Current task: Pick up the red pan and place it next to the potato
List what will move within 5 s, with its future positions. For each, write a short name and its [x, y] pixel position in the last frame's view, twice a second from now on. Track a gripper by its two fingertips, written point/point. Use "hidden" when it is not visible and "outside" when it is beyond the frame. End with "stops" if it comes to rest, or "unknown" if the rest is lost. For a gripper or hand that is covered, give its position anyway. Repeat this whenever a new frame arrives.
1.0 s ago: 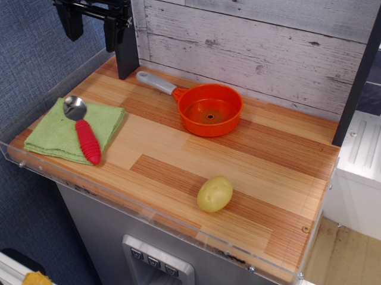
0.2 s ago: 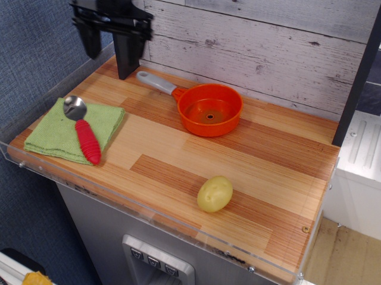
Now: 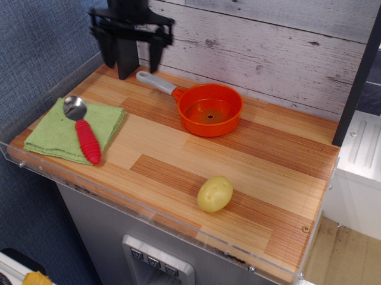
red pan with grey handle: [204, 107] [204, 107] [204, 107] [204, 107] [205, 107] [207, 106] [210, 105] [234, 102] [264, 109] [290, 115] [298, 146]
black robot gripper: [110, 66]/[154, 72] [148, 90]/[192, 88] [169, 110]/[210, 107] [166, 118]/[205, 115] [170, 123]/[201, 119] [177, 121]/[195, 118] [182, 118]/[192, 115] [205, 117]/[216, 113] [238, 131]/[249, 123] [279, 141]/[287, 131] [299, 173]/[303, 163]

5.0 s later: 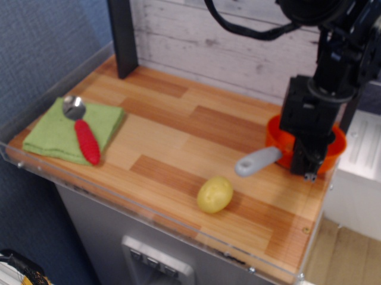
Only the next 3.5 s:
red pan with grey handle: [298, 146] [293, 160] stops
black robot gripper: [299, 173]/[303, 163] [298, 191]/[302, 181] [298, 196]/[302, 185] [300, 205]/[305, 177] [304, 204]/[309, 166] [286, 173]/[306, 144] [244, 145]/[284, 132] [194, 110]/[241, 114]

